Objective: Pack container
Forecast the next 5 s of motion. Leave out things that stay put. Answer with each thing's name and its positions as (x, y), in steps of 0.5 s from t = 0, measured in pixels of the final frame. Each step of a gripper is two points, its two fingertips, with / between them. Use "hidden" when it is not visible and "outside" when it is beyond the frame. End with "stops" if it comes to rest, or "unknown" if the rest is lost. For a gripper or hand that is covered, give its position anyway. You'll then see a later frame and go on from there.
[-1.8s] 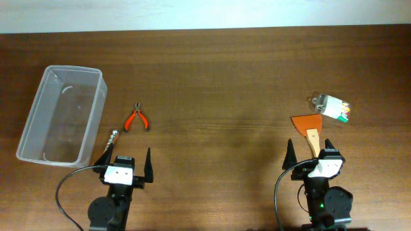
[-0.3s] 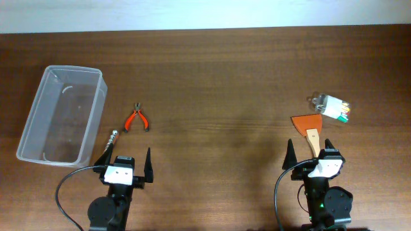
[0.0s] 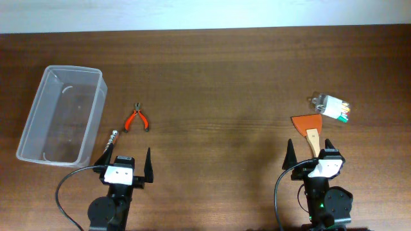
clear plastic container: (62, 116) (62, 116) (62, 116) (62, 116) (62, 116) (62, 116) (63, 115) (65, 111) (79, 105) (134, 90) (190, 108)
robot's left gripper: (113, 144)/(148, 148) (113, 145)/(148, 148) (70, 145)/(110, 132) (43, 144)/(73, 118) (40, 165)/(57, 133) (46, 176)/(61, 146) (48, 171)/(59, 150) (52, 162)/(53, 158) (52, 155)/(53, 154) (76, 114)/(76, 114) (140, 116)/(141, 115)
robot's right gripper: (291, 140)/(325, 140) (291, 140)/(324, 140) (286, 135)/(316, 136) (285, 122)/(320, 126) (280, 115)/(314, 119) (280, 116)/(313, 119) (280, 117)/(313, 120) (280, 117)/(313, 120) (280, 117)/(314, 120) (289, 105)/(324, 109) (291, 110)/(328, 113)

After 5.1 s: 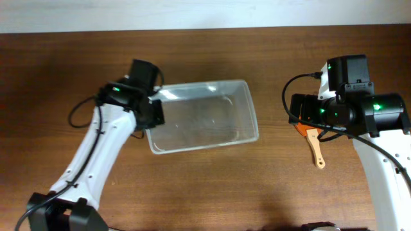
clear plastic container: (201, 116) (208, 123) (211, 124) stops
robot's left gripper: (148, 121)/(149, 121) (157, 129)/(158, 128) (161, 129)/(162, 129) (151, 130)/(168, 128) (143, 117)/(169, 116) (79, 114)/(117, 108) (99, 109)/(129, 116) (110, 118)/(136, 125) (114, 120)/(139, 127) (122, 120)/(135, 125) (127, 124)/(128, 124)
robot's right gripper: (291, 110)/(328, 114) (291, 111)/(328, 115) (291, 111)/(328, 115) (291, 112)/(328, 115) (291, 111)/(328, 115) (301, 118)/(341, 123) (309, 119)/(351, 126) stops

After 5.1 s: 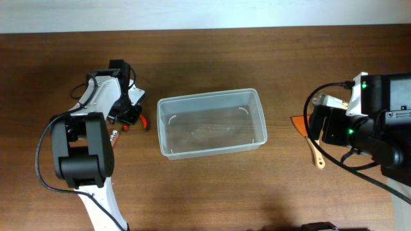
red-handled pliers: (135, 118) (130, 106) (175, 88) (197, 116) (210, 134) stops
orange socket rail: (109, 148) (109, 148) hidden hidden (109, 148) hidden (109, 148) (109, 148) (109, 148) (111, 149) (112, 140)
robot's left gripper: (127, 124)/(128, 124) (122, 108)/(124, 109) (170, 85)/(172, 87) (202, 117)/(203, 119) (197, 120)/(202, 131) (150, 69)/(177, 96) (75, 106)/(109, 115) (93, 131)/(121, 142) (102, 145)/(128, 156) (113, 149)/(121, 152) (113, 145)/(116, 146)
robot's right gripper: (310, 119)/(352, 126) (314, 119)/(357, 126) (317, 118)/(360, 126) (317, 118)/(361, 125) stops

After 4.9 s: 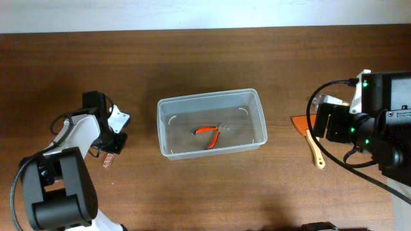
orange socket rail: (114, 149) (118, 115) (166, 122) (187, 126) (186, 128) stops
robot's left gripper: (115, 148)/(116, 148) (120, 96)/(123, 98) (191, 110)/(193, 113) (191, 131)/(193, 133) (176, 113)/(193, 136) (83, 88)/(120, 93) (54, 97)/(92, 90) stops
robot's right gripper: (318, 116)/(361, 122) (318, 116)/(361, 122) (318, 115)/(361, 122) (318, 115)/(361, 121) (318, 108)/(361, 114) (360, 139)/outside (330, 157)/(373, 173) (333, 135)/(371, 146) (324, 132)/(356, 138) (305, 142)/(334, 143) (302, 142)/(329, 141)

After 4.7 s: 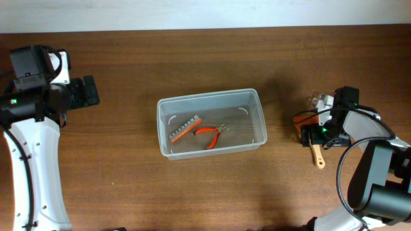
orange scraper with wooden handle: (310, 139) (310, 139) (310, 139) (310, 139) (310, 139) (312, 139) (313, 139) (313, 138) (314, 133) (294, 109) (260, 72)
robot's right gripper: (302, 142)/(330, 142) (302, 144)/(329, 144) (305, 152)/(327, 152) (309, 154)/(323, 154) (311, 155)/(320, 155) (315, 155)/(319, 155) (316, 154)/(318, 154) (316, 153)/(318, 153) (316, 149)/(319, 149) (313, 129)/(315, 128) (261, 91)/(263, 89)

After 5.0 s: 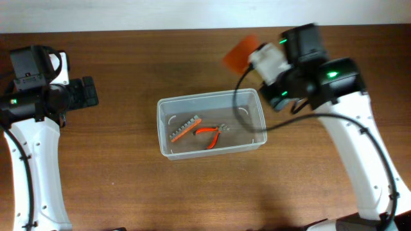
orange scraper with wooden handle: (260, 72) (234, 103) (213, 128) (214, 129) stops
robot's right gripper: (261, 91)/(263, 89) (230, 117)/(231, 115) (226, 137)/(227, 131) (227, 117)/(240, 90) (334, 88)/(370, 78) (353, 81)/(388, 67) (335, 99)/(356, 83) (331, 110)/(346, 93) (326, 117)/(339, 100) (328, 114)/(337, 102) (329, 112)/(336, 103)

